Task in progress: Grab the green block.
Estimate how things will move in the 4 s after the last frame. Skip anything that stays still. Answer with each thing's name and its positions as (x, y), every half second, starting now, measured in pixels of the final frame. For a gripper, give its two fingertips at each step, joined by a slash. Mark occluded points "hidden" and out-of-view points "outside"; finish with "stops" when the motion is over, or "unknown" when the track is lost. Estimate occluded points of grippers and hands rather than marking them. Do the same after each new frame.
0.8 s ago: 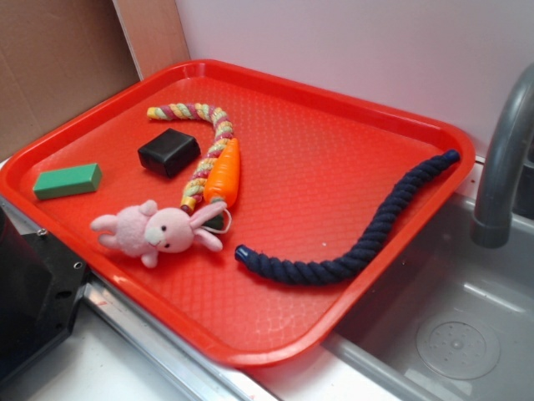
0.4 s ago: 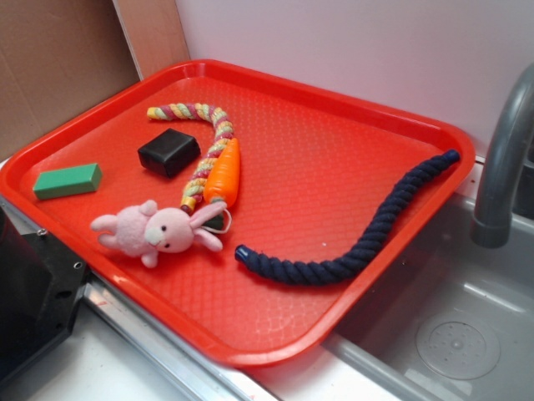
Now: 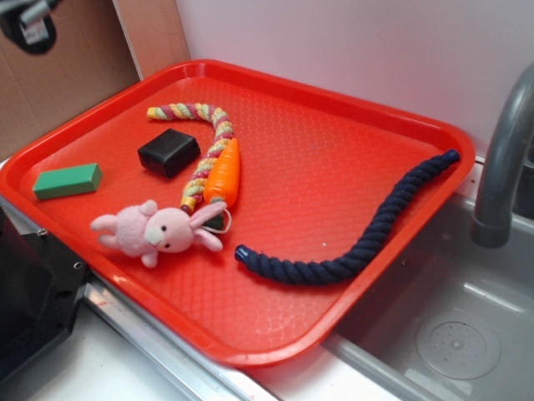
robot's right gripper: (16, 16)/(49, 37) (44, 80)/(50, 115) (45, 141)/(59, 165) (45, 147)/(66, 173) (47, 157)/(68, 184) (61, 177)/(77, 210) (73, 170)/(85, 194) (59, 121)/(77, 136) (48, 2)/(75, 13)

